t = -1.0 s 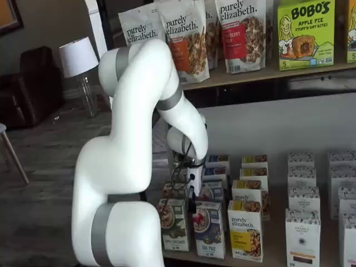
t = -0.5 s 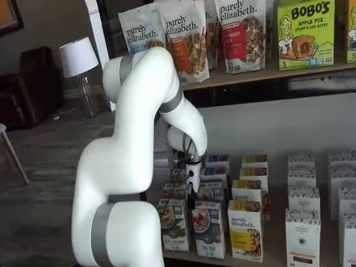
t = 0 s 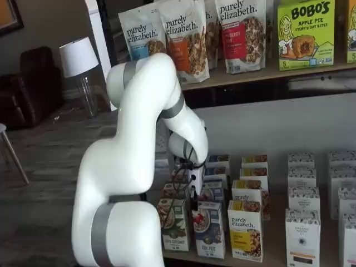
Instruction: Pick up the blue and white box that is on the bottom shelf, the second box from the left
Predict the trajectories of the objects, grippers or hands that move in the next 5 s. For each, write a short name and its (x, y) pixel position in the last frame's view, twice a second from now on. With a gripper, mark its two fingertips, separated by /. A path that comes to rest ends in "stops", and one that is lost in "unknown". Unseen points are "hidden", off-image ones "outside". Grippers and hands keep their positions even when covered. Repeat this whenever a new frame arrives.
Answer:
blue and white cereal box: (209, 230) (209, 230) (209, 230) (209, 230) (209, 230) (209, 230) (209, 230) (209, 230) (208, 230) (206, 231) (202, 234)
gripper: (195, 208)/(199, 191) (199, 209)/(202, 192) (202, 212)/(205, 195) (204, 217)/(207, 201) (204, 219)/(207, 203) (204, 220)/(207, 205) (205, 219)/(207, 207) (205, 218)/(207, 208) (205, 218)/(207, 209) (202, 218)/(204, 209) (198, 220)/(200, 211)

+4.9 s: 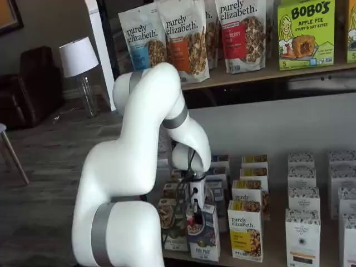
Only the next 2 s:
blue and white cereal box: (204, 233) (198, 238) (192, 239) (183, 228) (177, 211)
gripper: (199, 220)/(201, 210) (194, 224)/(196, 214) (187, 224)/(190, 214) (177, 214)/(181, 203) (170, 195)/(174, 184)

